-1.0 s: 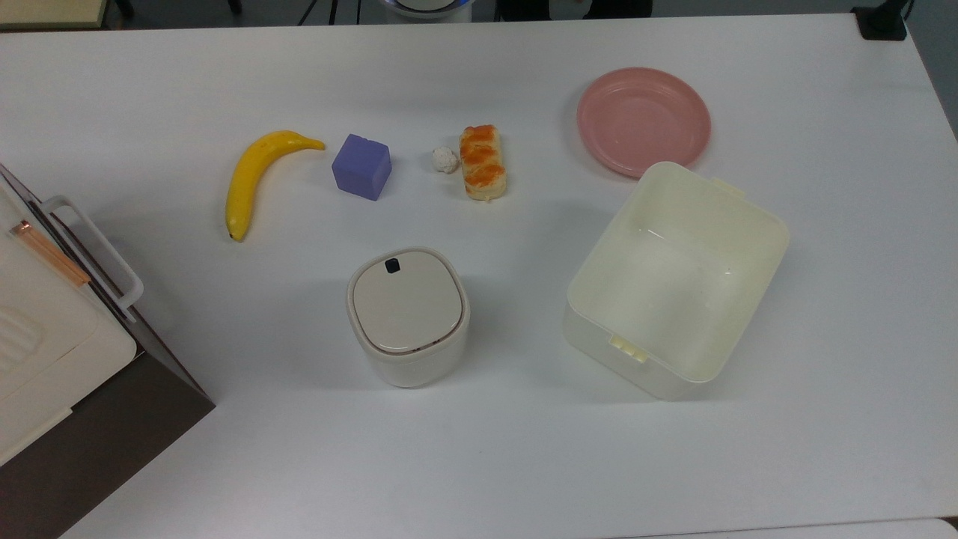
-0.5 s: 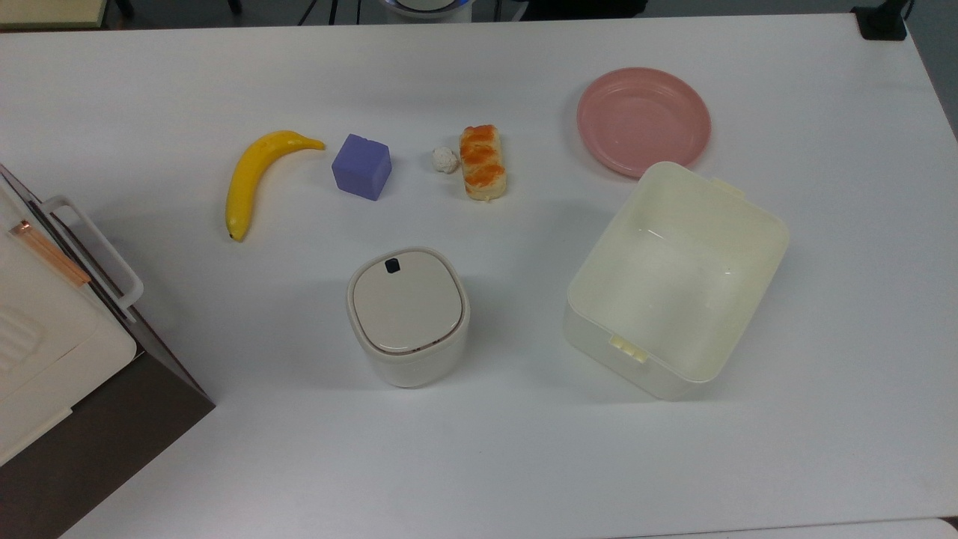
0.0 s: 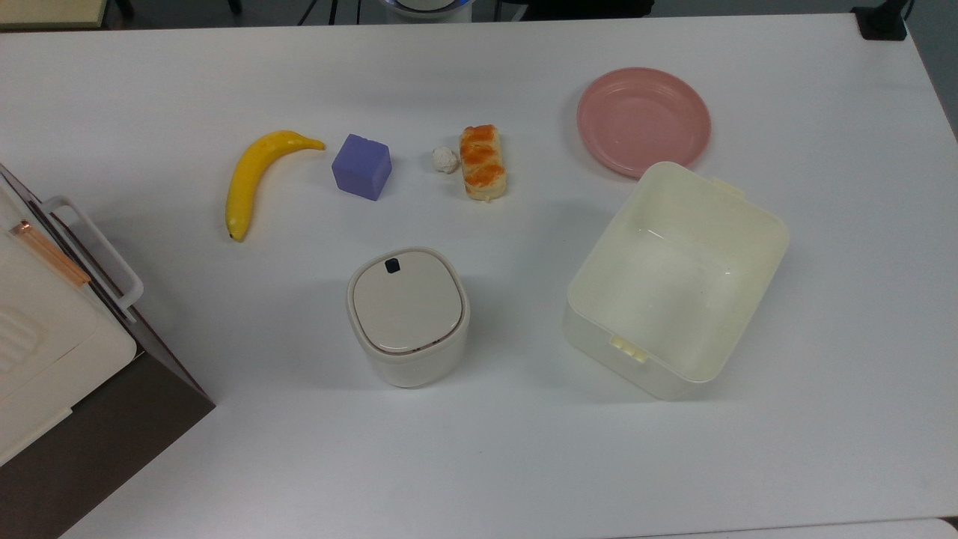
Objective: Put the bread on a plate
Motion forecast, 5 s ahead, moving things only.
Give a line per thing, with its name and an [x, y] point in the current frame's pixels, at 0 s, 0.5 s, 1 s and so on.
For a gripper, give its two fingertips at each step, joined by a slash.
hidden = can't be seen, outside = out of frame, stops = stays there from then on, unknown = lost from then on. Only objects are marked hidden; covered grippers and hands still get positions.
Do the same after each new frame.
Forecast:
gripper: outside outside outside outside outside outside [364, 64]/[438, 73] [399, 101]/[466, 105] [427, 121]/[485, 118] [462, 167]/[516, 160] [460, 168]/[500, 162]

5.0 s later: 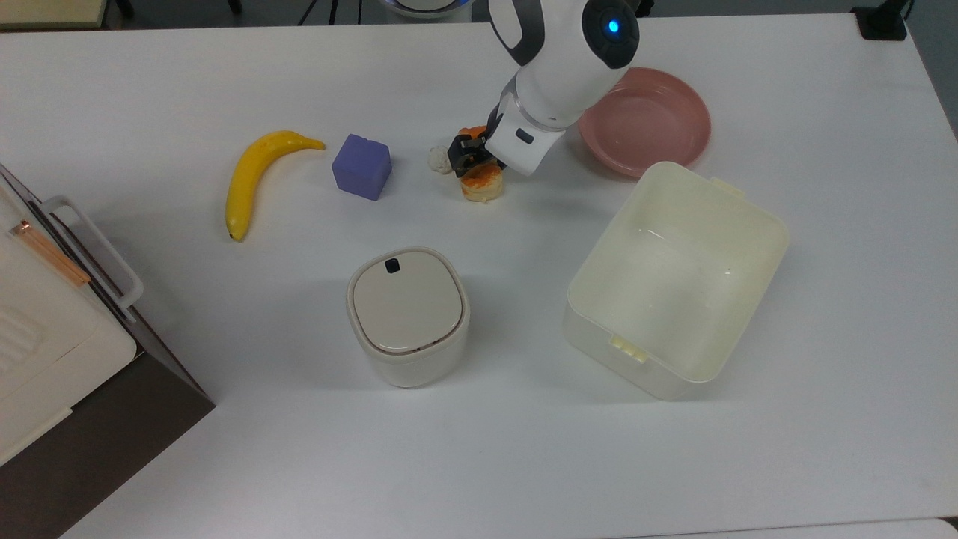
toasted bread roll: [479, 163] [478, 163] [524, 117] [592, 103] [619, 105] [635, 127] stops
gripper: [460, 168]/[500, 162] [475, 167]/[483, 166] [522, 122]/[528, 122] [601, 103]/[606, 102] [619, 109]/[625, 108] [608, 107]/[654, 103] [602, 111]/[651, 112] [487, 94]/[557, 109] outside/[347, 4] outside [285, 6]/[358, 26]

